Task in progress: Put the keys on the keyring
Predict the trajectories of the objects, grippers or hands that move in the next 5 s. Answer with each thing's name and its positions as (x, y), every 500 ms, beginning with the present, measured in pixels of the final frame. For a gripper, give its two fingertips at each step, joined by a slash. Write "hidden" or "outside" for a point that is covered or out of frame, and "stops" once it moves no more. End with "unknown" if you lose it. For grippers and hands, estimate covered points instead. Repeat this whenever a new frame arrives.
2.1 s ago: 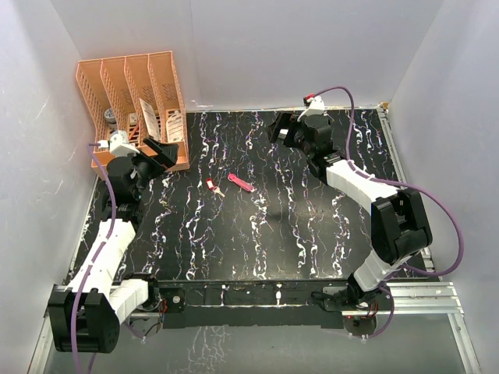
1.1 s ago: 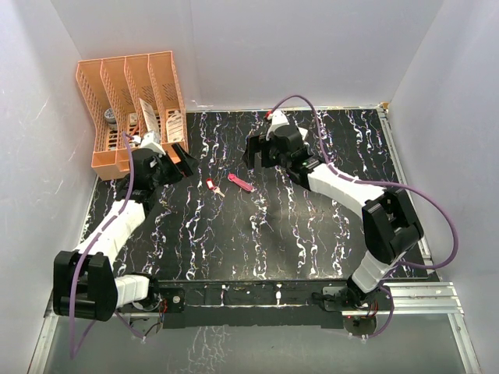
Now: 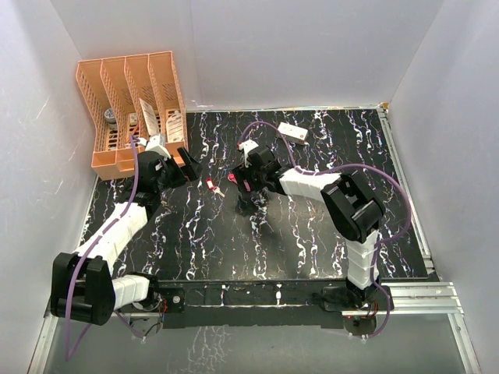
pink strap with keyring: (240, 182) (240, 182) (244, 183) (242, 152) (244, 154) (246, 154) stops
robot's left gripper: (182, 174)/(203, 166) (182, 174)/(203, 166) (183, 173)/(204, 166) (195, 169)/(214, 163) (204, 166)/(223, 163) (208, 168)/(227, 167) (215, 165)/(231, 167) (221, 163)/(236, 167) (225, 160)/(237, 164) (230, 157)/(235, 159) (233, 156)/(233, 156)
robot's right gripper: (239, 189)/(256, 181) (243, 188)/(250, 183) (245, 181)/(247, 179) (246, 154)/(249, 153) (251, 158)/(254, 156) (253, 159)/(255, 158) (253, 159)/(256, 157) (253, 161)/(255, 159) stops

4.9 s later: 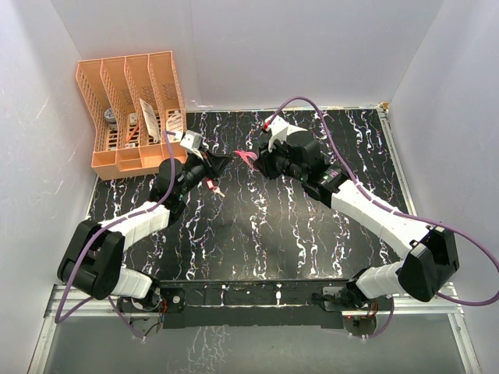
robot's left gripper: (232, 156)/(233, 157) (233, 156)/(233, 156) (229, 155)/(238, 159) (231, 161)/(240, 166) (236, 163)/(242, 167) (238, 162)/(242, 164) (239, 160)/(240, 161) stops

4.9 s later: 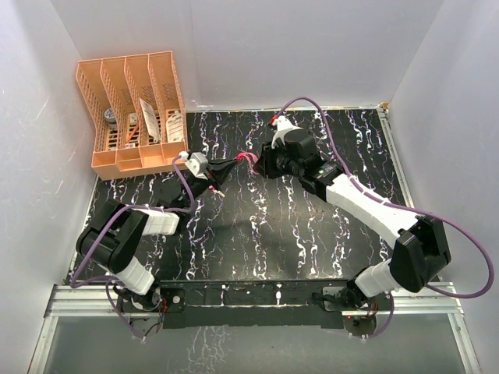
pink strap with keyring: (247, 159) (242, 160) (237, 161) (240, 169) (236, 167) (237, 166) (235, 164) (235, 162) (235, 163) (240, 166) (250, 173)
robot's left gripper: (238, 160)/(238, 160) (236, 152)/(236, 152) (235, 151)/(235, 151) (236, 151)/(236, 151) (233, 150)/(233, 150) (233, 150)/(233, 150) (236, 152)/(236, 152) (236, 152)/(236, 152) (235, 151)/(236, 151) (230, 149)/(241, 156) (208, 144)/(225, 153)
robot's right gripper: (254, 167)/(257, 166) (252, 169)/(262, 166) (253, 166)/(269, 159) (252, 170)/(265, 159) (246, 170)/(258, 159) (236, 169)/(247, 157) (230, 168)/(240, 155) (229, 161)/(238, 151) (232, 156)/(235, 153) (236, 158)/(239, 155) (246, 168)/(249, 164)

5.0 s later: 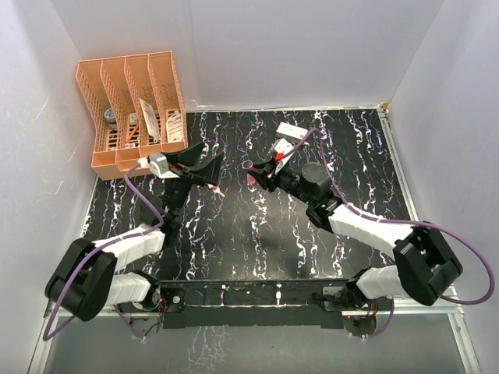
pink strap with keyring: (250, 174) (255, 183) (260, 190) (260, 192) (260, 192) (249, 203) (238, 201) (232, 202) (230, 203) stops
robot's left gripper: (204, 143)/(223, 151) (209, 145)/(230, 146) (209, 171)/(222, 167) (214, 183)/(223, 179) (212, 187)/(221, 182) (201, 170)/(211, 165) (192, 168)/(203, 163) (197, 177)/(207, 171) (203, 177)/(213, 170) (207, 179)/(216, 171) (209, 179)/(218, 171)
robot's right gripper: (247, 169)/(250, 165) (251, 176)/(255, 173) (255, 185)/(258, 181) (255, 185)/(258, 182) (254, 187)/(257, 184) (242, 195)/(244, 192) (226, 191)/(228, 188) (220, 193)/(222, 190) stops

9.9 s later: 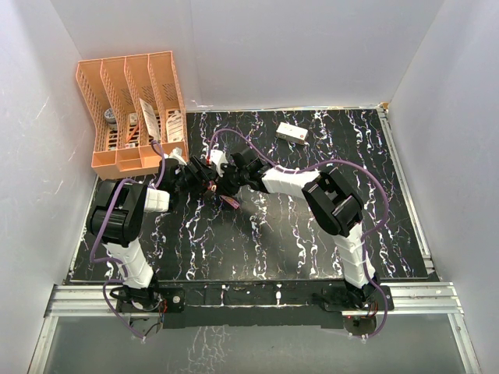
pink strap with keyring: (228, 200) (228, 200) (228, 200) (226, 199) (225, 198) (227, 200) (230, 192) (255, 185) (259, 196) (255, 203) (251, 207)
key with red tag: (214, 187) (214, 187) (214, 187) (213, 187) (213, 187) (214, 187) (216, 187) (221, 186) (229, 190) (232, 192) (232, 193)
robot's left gripper: (209, 182)/(218, 173) (209, 182)/(218, 173) (209, 182)/(218, 173) (209, 182)/(218, 173) (209, 182)/(218, 173) (209, 182)/(218, 173) (213, 181)/(221, 172) (221, 178)/(228, 170) (231, 182)/(239, 176) (235, 186)/(244, 180) (230, 185)/(240, 179)
robot's right gripper: (216, 193)/(217, 189) (215, 193)/(217, 190) (214, 193)/(216, 190) (212, 191)/(214, 187) (212, 190)/(214, 187) (216, 193)/(218, 190) (221, 183)/(223, 180) (246, 175)/(249, 172) (253, 189)/(255, 186) (247, 196)/(249, 193) (243, 201)/(245, 197)

